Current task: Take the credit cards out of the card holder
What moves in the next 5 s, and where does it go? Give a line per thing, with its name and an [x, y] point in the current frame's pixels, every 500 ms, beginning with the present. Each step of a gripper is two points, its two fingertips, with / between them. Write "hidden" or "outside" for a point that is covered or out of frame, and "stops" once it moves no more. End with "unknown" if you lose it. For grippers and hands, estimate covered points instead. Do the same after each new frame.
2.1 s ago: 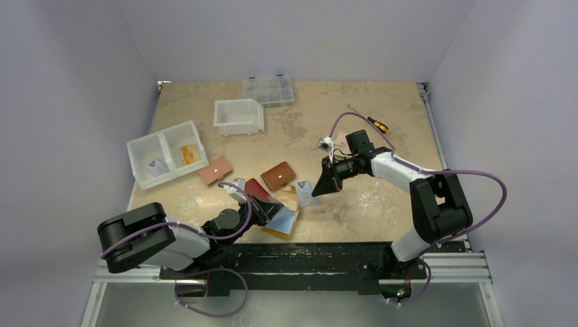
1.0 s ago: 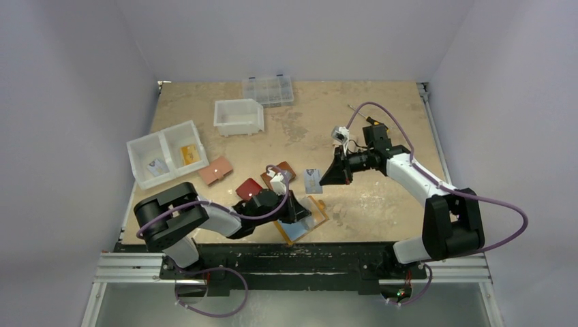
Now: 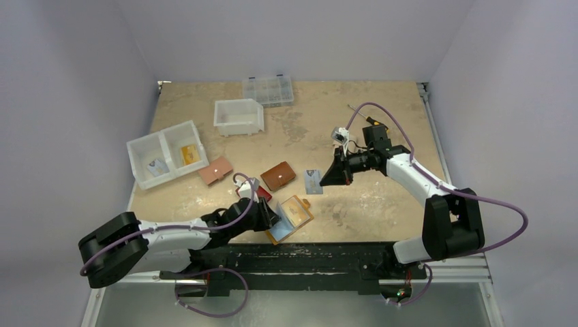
silver credit card: [313, 182] [313, 182] [313, 185] [311, 187] [304, 185] [293, 181] [261, 167] [226, 150] hidden hidden [160, 166]
robot's left gripper: [275, 218]/[279, 217] [264, 217]/[275, 216] [276, 209]/[290, 212] [295, 189]/[309, 198] [308, 187]/[309, 187] [298, 184]/[298, 185] [253, 163]/[254, 163] [217, 148]/[218, 148] [175, 151]/[176, 150] [146, 158]/[147, 157] [153, 162]/[154, 161]
robot's right gripper: [320, 182]/[320, 182] [320, 183]/[321, 183] [320, 186]/[320, 186] [319, 188]/[319, 188] [320, 188]/[320, 188] [320, 191]/[321, 181] [330, 179]/[337, 165] [339, 175]/[348, 161] stops

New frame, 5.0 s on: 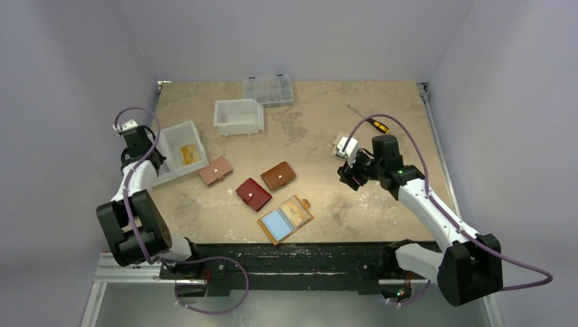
open tan card holder: [285, 220] [285, 220] [285, 220] [285, 220] [285, 220] [285, 220] [286, 220] [287, 220] [287, 220] [288, 219] [297, 213]
gold credit card: [295, 211] [295, 211] [295, 211] [295, 211] [295, 211] [295, 211] [296, 211] [296, 211] [296, 211] [297, 211] [305, 204]
robot's left gripper: [153, 162]/[154, 161] [158, 161]/[159, 161] [151, 166]/[155, 161] [150, 152]/[165, 139] [210, 150]/[225, 143] [256, 196]/[268, 196] [280, 216]/[291, 215] stops
robot's right gripper: [340, 179]/[348, 165] [340, 179]/[347, 166] [340, 179]/[347, 166] [338, 180]/[345, 167] [335, 188]/[338, 171] [328, 200]/[328, 185] [314, 205]/[314, 205] [305, 204]/[306, 198] [301, 206]/[305, 194] [304, 200]/[305, 196] [312, 186]/[312, 186]

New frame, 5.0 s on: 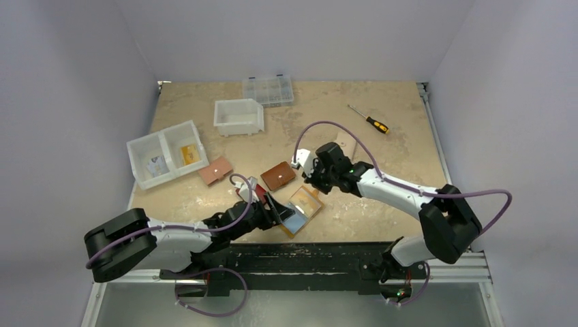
open tan card holder: [298, 212] [313, 201] [313, 201] [313, 201] [313, 201] [313, 201] [310, 203] [308, 204] [304, 206] stops
gold credit card: [306, 203] [321, 193] [322, 193] [322, 193] [322, 193] [321, 195] [318, 197] [315, 199] [312, 201] [310, 203] [308, 205]
robot's left gripper: [283, 215]/[294, 211] [304, 209]/[315, 206] [304, 205]/[316, 202] [311, 195]/[319, 194] [308, 199]/[317, 197] [309, 198]/[318, 195] [302, 199]/[309, 195] [300, 201]/[305, 196] [302, 201]/[305, 197] [301, 200]/[302, 200] [296, 203]/[297, 202]
robot's right gripper: [314, 184]/[314, 184] [330, 177]/[336, 169] [323, 181]/[323, 181] [328, 186]/[328, 186] [329, 187]/[329, 187] [326, 188]/[327, 187] [320, 192]/[320, 192] [318, 194]/[318, 194] stops

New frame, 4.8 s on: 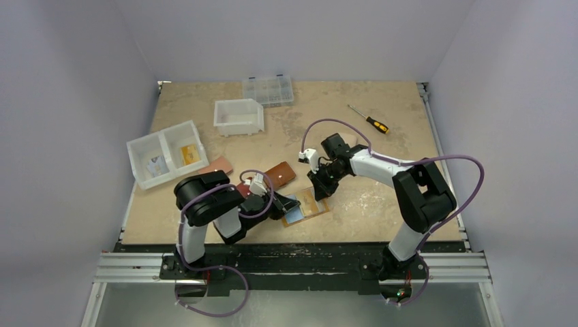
gold credit card: [309, 204] [306, 205] [304, 207] [301, 208] [299, 212] [297, 216] stops
robot's left gripper: [299, 202]/[299, 201] [293, 205]/[294, 205] [289, 203]/[289, 203] [292, 203]/[292, 203] [301, 204]/[302, 204] [291, 202]/[299, 207] [287, 204]/[298, 210] [287, 204]/[297, 208] [289, 204]/[299, 207] [287, 206]/[298, 208] [279, 213]/[290, 215]
robot's right gripper: [317, 198]/[317, 198] [317, 197]/[317, 196] [315, 198]/[317, 190] [318, 210]/[315, 191] [317, 212]/[313, 193] [317, 215]/[314, 197] [312, 218]/[310, 214] [304, 217]/[303, 217] stops

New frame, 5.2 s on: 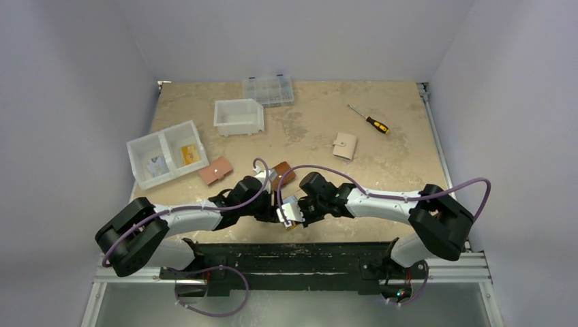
robot's left gripper: [278, 215]/[289, 217] [279, 216]/[289, 218] [281, 224]/[287, 224] [282, 226]/[283, 226] [281, 224]/[282, 224] [286, 223]/[287, 223] [288, 223]/[289, 224] [289, 223]/[290, 223] [291, 223]/[292, 224] [292, 223]/[293, 223] [285, 216]/[295, 225]
robot's right gripper: [302, 217]/[302, 216] [302, 218]/[301, 218] [301, 221]/[301, 220] [302, 223]/[302, 223] [304, 220]/[301, 209] [305, 220]/[302, 205] [306, 221]/[304, 209] [307, 221]/[305, 210] [306, 217]/[305, 205] [306, 216]/[306, 214] [308, 214]/[307, 214]

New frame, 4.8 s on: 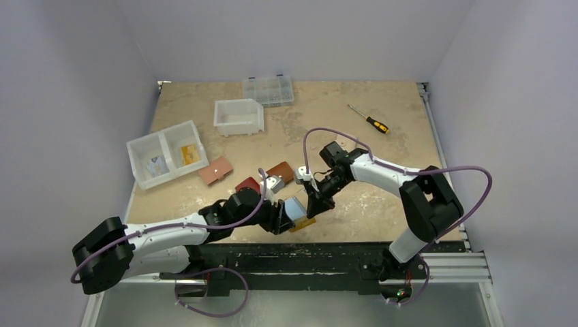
gold credit card: [303, 223] [291, 211] [279, 198] [243, 173] [189, 146] [188, 149] stops
robot's left gripper: [286, 218]/[294, 224] [291, 217]/[300, 225] [295, 222]/[296, 223] [239, 169]/[240, 169] [184, 149]/[185, 148] [188, 149]/[189, 148] [186, 149]/[191, 145] [164, 136]/[180, 127] [194, 151]/[212, 141] [256, 188]/[273, 190] [281, 207]/[302, 213]
robot's right gripper: [307, 216]/[307, 215] [308, 212]/[308, 212] [313, 212]/[309, 202] [326, 189]/[329, 167] [328, 188]/[332, 166] [328, 189]/[332, 167] [328, 189]/[333, 167] [329, 189]/[334, 167] [330, 194]/[332, 170] stops

